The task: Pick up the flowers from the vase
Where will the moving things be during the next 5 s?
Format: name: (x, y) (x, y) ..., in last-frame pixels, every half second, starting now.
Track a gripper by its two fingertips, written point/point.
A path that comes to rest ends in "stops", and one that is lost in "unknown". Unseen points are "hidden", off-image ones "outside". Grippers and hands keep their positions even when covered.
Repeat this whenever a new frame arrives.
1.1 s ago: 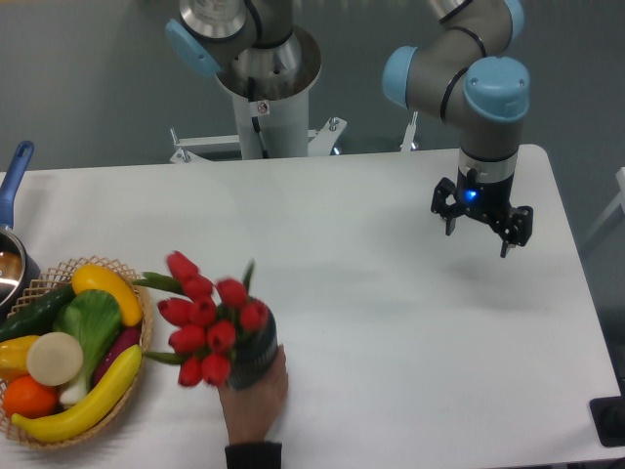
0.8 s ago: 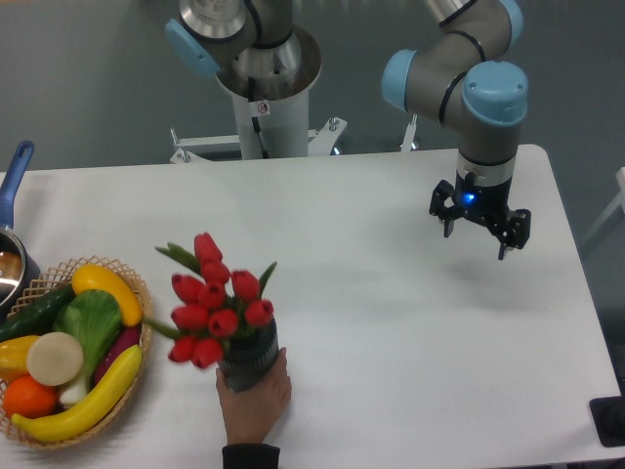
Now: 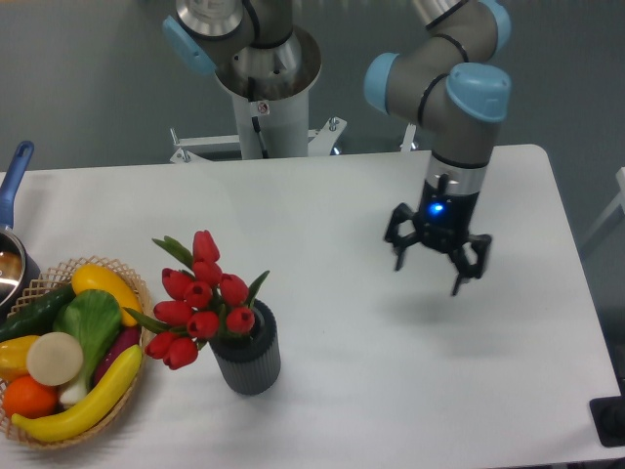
red tulip bouquet: (198, 303) (198, 303) (198, 303) (198, 303) (200, 308) (206, 307) (211, 291) (221, 268) (260, 239) (356, 226) (435, 255)
gripper: (455, 290)/(402, 268) (364, 293)/(313, 261) (287, 307)/(244, 265) (253, 333)/(216, 286) (225, 339)/(207, 313) (228, 326)/(228, 326) (224, 303)/(224, 303) (222, 286)/(222, 286) (244, 261)/(244, 261) (352, 235)/(352, 235) (449, 273)/(449, 273)

